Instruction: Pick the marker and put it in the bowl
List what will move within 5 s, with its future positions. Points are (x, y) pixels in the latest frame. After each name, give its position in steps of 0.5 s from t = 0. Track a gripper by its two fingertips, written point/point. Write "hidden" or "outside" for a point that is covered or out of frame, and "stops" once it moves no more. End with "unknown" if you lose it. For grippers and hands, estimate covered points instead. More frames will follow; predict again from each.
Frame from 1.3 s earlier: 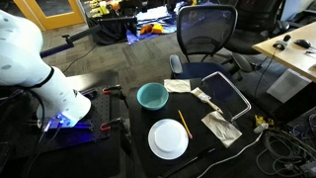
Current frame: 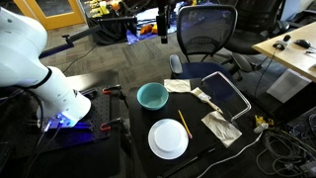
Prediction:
white plate: (168, 139) (168, 139) (168, 139) (168, 139) (168, 139) (168, 139) (168, 139) (168, 139) (168, 139) (168, 136) (168, 131)
gripper: (166, 42)/(168, 29) (171, 69)/(181, 54) (171, 89)/(185, 79) (166, 104)/(184, 98) (169, 107)/(185, 102) (172, 108)/(188, 103) (172, 111)/(189, 107) (175, 116)/(191, 113) (175, 119)/(191, 117) (175, 121)/(191, 118) (181, 120)/(190, 119)

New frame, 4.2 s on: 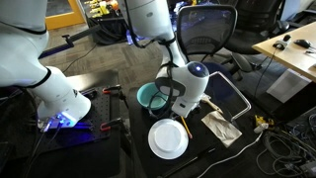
yellow pencil: (185, 124) (186, 124) (188, 123) (188, 123) (185, 119) (181, 116) (170, 109) (165, 98) (160, 95) (158, 98) (155, 102)
white plate: (168, 139) (168, 134) (168, 128) (167, 124) stops
gripper: (175, 120)/(191, 118) (176, 121)/(190, 118) (183, 120)/(189, 119) (186, 120)/(188, 119) (186, 118)/(188, 118) (178, 112)/(180, 111) (167, 107)/(169, 106) (162, 96)/(164, 95) (155, 93)/(157, 92) (153, 91)/(155, 90) (149, 90)/(157, 85)

